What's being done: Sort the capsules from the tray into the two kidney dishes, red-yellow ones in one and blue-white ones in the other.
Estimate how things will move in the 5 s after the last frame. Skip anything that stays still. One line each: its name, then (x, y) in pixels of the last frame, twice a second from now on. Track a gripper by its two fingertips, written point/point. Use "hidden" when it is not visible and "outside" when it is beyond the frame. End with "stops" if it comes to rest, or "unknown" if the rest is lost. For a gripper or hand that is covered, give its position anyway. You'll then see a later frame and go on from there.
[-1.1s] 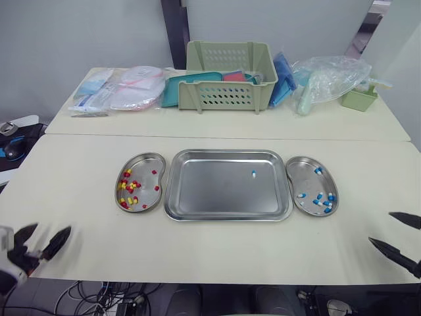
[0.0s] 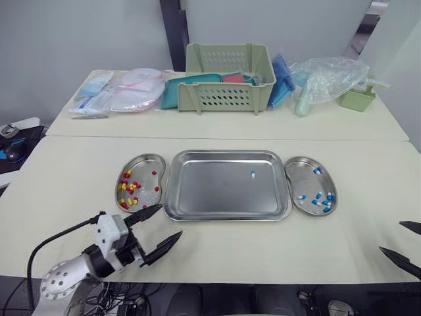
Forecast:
blue-white capsule: (254, 174) (254, 174) (254, 174) (254, 174) hidden hidden hidden hidden (304, 194) stops
left gripper: (162, 205)/(182, 231) (175, 206)/(195, 230) (179, 203)/(200, 226) (184, 199)/(204, 222) (186, 195)/(206, 219) (190, 197)/(209, 222) (197, 201)/(213, 230) (204, 205)/(217, 238) (207, 205)/(219, 239) (203, 196)/(218, 229) (156, 175)/(178, 202)
right gripper: (399, 223)/(379, 247) (402, 224)/(381, 248) (329, 191)/(311, 210) (274, 171)/(260, 182) (257, 172)/(248, 175) (263, 173)/(258, 177) (285, 174)/(277, 179) (307, 175)/(296, 182) (327, 176)/(312, 188) (345, 178)/(321, 197) (365, 175)/(344, 199)

